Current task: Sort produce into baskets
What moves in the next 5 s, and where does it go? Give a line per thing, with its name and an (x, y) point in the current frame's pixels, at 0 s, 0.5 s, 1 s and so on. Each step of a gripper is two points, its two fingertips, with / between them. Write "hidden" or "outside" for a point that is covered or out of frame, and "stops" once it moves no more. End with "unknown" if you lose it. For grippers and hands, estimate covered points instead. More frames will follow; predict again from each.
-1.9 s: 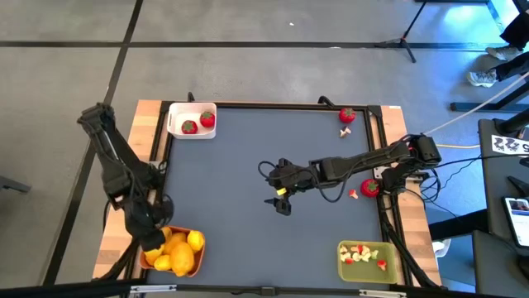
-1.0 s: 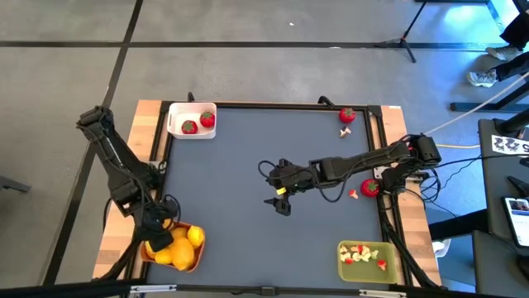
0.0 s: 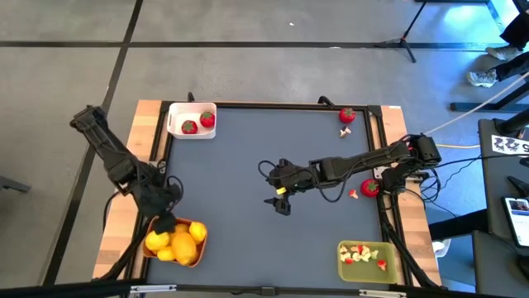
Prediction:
robot's left gripper: (167, 220)/(173, 232) (192, 193)/(198, 207) (204, 187)/(209, 202) (211, 184)/(217, 199) (215, 183)/(220, 200) (215, 183)/(220, 199) (215, 184)/(220, 200) (215, 184)/(220, 200) (215, 184)/(220, 200) (220, 179)/(225, 195) (225, 179)/(231, 195)
robot's right gripper: (264, 201)/(267, 181) (283, 187)/(289, 169) (327, 179)/(334, 161) (356, 190)/(362, 172) (356, 193)/(362, 174) (362, 193)/(368, 174) (363, 193)/(368, 175) (371, 194)/(373, 177) (371, 192)/(371, 180) (333, 185)/(335, 173) (304, 187)/(307, 175)

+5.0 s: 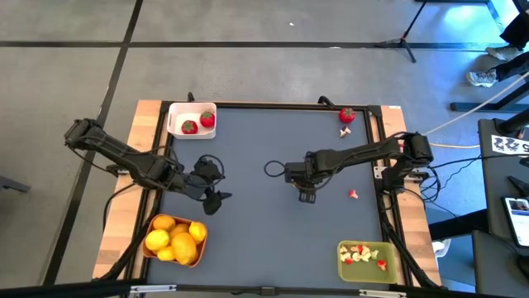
robot's left gripper: (225, 179)/(231, 195) (232, 183)/(238, 199) (247, 184)/(253, 200) (269, 185)/(274, 200) (284, 177)/(289, 193) (284, 180)/(290, 194) (281, 175)/(286, 186) (243, 135)/(252, 145) (201, 112)/(214, 119) (187, 108)/(200, 112) (181, 107)/(195, 110)
robot's right gripper: (304, 187)/(307, 175) (295, 193)/(299, 177) (283, 195)/(287, 177) (300, 198)/(301, 179) (320, 205)/(324, 187) (317, 211)/(320, 192) (311, 208)/(315, 190) (304, 202)/(310, 185) (302, 194)/(309, 177) stops

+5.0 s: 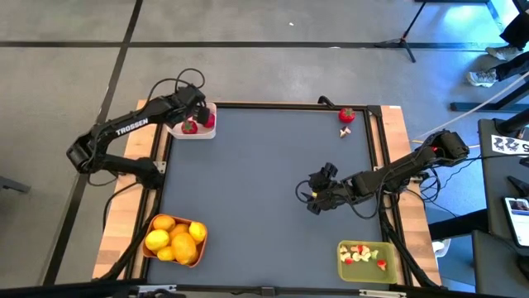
red strawberry: (347, 115) (347, 115) (347, 115) (347, 115) (347, 115) (347, 115) (347, 115) (347, 115) (345, 114) (314, 125) (285, 152)
robot's left gripper: (181, 107)/(195, 110) (176, 106)/(195, 110) (204, 119)/(220, 123) (237, 131)/(248, 140) (243, 149)/(252, 160) (245, 150)/(254, 162) (245, 150)/(254, 162) (244, 148)/(254, 160) (244, 148)/(254, 160) (247, 148)/(256, 161) (255, 148)/(261, 167)
robot's right gripper: (302, 193)/(309, 176) (302, 193)/(309, 176) (301, 199)/(308, 182) (312, 169)/(323, 154) (331, 134)/(344, 121) (340, 121)/(354, 112) (341, 115)/(355, 106) (340, 122)/(353, 114) (342, 121)/(351, 114) (312, 130)/(319, 121) (283, 161)/(284, 149)

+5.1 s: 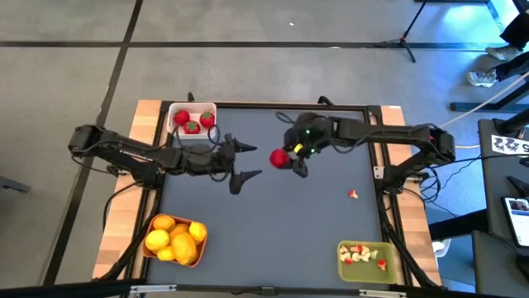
red strawberry: (181, 118) (181, 118) (181, 118) (181, 118) hidden hidden hidden hidden hidden hidden (193, 120)
red strawberry: (279, 158) (276, 162) (272, 166) (269, 169) hidden hidden hidden hidden hidden hidden (205, 114)
white basket: (192, 121) (192, 121) (192, 121) (192, 121) (192, 121) (192, 121) (192, 121) (192, 121) (203, 123) stops
robot's left gripper: (257, 149)/(261, 171) (271, 160)/(273, 185) (273, 162)/(276, 180) (270, 158)/(274, 175) (233, 131)/(242, 143) (194, 113)/(207, 119) (189, 111)/(202, 115) (184, 109)/(202, 115) (199, 116)/(216, 125) (208, 119)/(224, 129) (227, 131)/(240, 144)
robot's right gripper: (280, 166)/(281, 153) (272, 179)/(271, 167) (271, 183)/(269, 170) (294, 169)/(295, 151) (317, 159)/(324, 141) (321, 168)/(328, 151) (320, 168)/(328, 151) (318, 168)/(325, 150) (319, 163)/(328, 146) (329, 170)/(338, 155) (348, 192)/(357, 178)

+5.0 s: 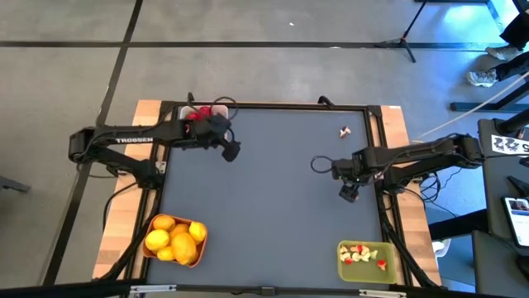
robot's left gripper: (227, 131)/(240, 144) (233, 136)/(245, 150) (233, 136)/(245, 150) (244, 150)/(254, 167) (247, 158)/(255, 176) stops
robot's right gripper: (348, 192)/(357, 178) (351, 196)/(358, 188) (353, 194)/(354, 193) (343, 208)/(344, 207) (357, 248)/(358, 246) (363, 259)/(366, 252) (342, 220)/(348, 209) (335, 170)/(345, 161) (337, 137)/(349, 131) stops

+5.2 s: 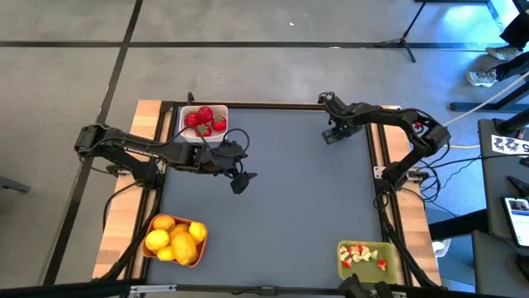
robot's right gripper: (338, 136)/(343, 134) (339, 141)/(340, 140) (344, 168)/(345, 167) (351, 215)/(352, 213) (360, 259)/(361, 257) (359, 257)/(363, 246) (337, 225)/(342, 214) (337, 182)/(344, 172) (336, 138)/(346, 132) (337, 132)/(347, 127) (337, 133)/(346, 129)

